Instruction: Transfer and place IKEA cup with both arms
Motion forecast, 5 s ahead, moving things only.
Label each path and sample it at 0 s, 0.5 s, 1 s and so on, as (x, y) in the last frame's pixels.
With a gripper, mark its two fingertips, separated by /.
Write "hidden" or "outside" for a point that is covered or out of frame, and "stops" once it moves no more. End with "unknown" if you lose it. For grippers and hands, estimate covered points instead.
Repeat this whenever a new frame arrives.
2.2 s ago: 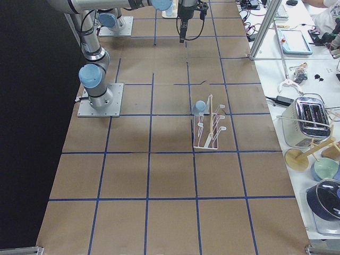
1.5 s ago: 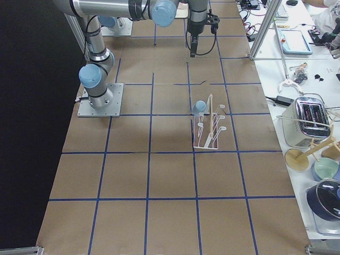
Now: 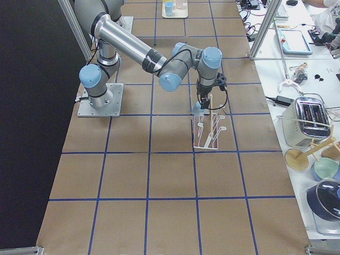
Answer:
light blue cup: (199, 108) (199, 108) (200, 108) (200, 108) (201, 107) (201, 106) (202, 104) (202, 97) hidden hidden hidden
robot's right gripper: (199, 94)/(202, 108) (197, 97)/(201, 110) (195, 98)/(199, 112) (196, 100)/(200, 113) (196, 101)/(199, 113) (197, 101)/(200, 111) (197, 98)/(200, 107) (196, 89)/(199, 98) (186, 66)/(188, 76) (177, 36)/(177, 48) (176, 19)/(175, 31)

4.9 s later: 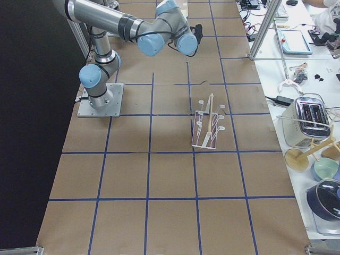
robot's left gripper: outside outside outside outside outside outside outside outside outside outside (181, 2)/(181, 2)
robot's right gripper: (176, 21)/(175, 33) (177, 11)/(175, 22) (175, 1)/(174, 11) outside/(173, 10) outside/(173, 10) outside/(173, 10) outside/(173, 10) (176, 0)/(175, 7) outside/(178, 14) (181, 12)/(179, 29) (186, 36)/(184, 52)

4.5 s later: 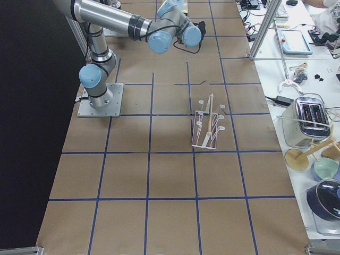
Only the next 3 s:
robot's left gripper: (179, 0)/outside (181, 2)/(181, 2) (182, 4)/(182, 4) (182, 6)/(182, 6) (183, 6)/(182, 8) outside/(184, 3) outside
robot's right gripper: (181, 14)/(179, 31) (186, 38)/(184, 54) (185, 40)/(183, 51) (186, 34)/(185, 45) stops

